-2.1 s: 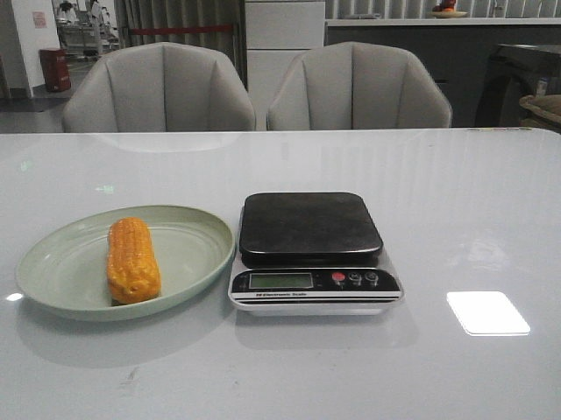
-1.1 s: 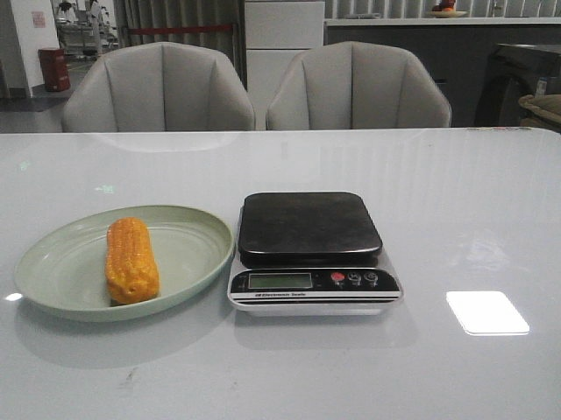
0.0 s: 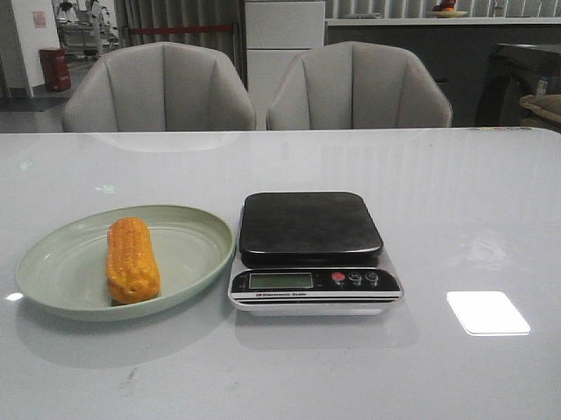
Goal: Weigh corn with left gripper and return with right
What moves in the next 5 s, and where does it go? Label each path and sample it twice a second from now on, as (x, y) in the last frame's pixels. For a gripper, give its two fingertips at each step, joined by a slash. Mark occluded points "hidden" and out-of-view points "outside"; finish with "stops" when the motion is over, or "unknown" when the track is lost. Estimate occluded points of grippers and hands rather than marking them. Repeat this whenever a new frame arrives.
orange corn cob: (132, 260) (132, 260) (132, 260) (142, 241) (190, 224) (261, 216) (303, 211) stops
robot's left gripper: outside outside (103, 219)/(164, 217) (126, 301)/(172, 301) (216, 209)/(249, 208) (296, 239)/(338, 241) (265, 198)/(327, 205) (128, 101)/(203, 109) outside outside outside

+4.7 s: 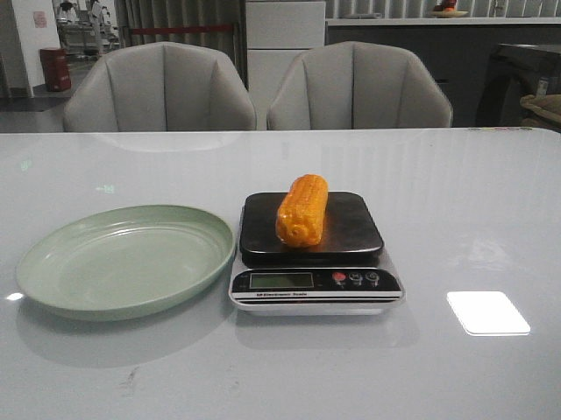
orange corn cob: (302, 210) (302, 210) (302, 210) (302, 210) (302, 210) (301, 209) (300, 208) (217, 233) (133, 259) (123, 264) (123, 264)
robot's right gripper: outside outside outside (407, 28)/(483, 44) (268, 94)/(341, 106) (269, 193)/(336, 199) (277, 230)/(325, 233) (161, 204)/(212, 215) (94, 260)/(156, 270) (144, 189)/(212, 191) (271, 75)/(339, 73)

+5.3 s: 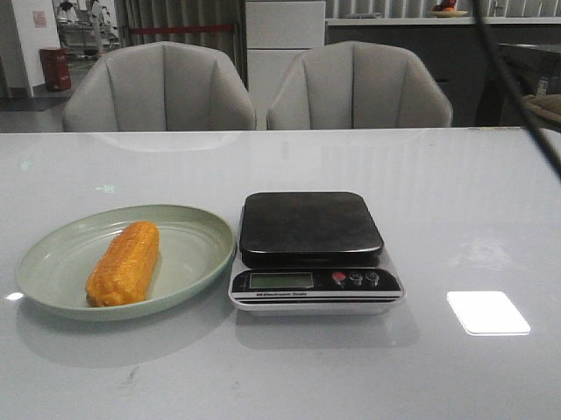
robot's right gripper: outside/(429, 2) outside outside outside outside outside outside outside outside outside outside

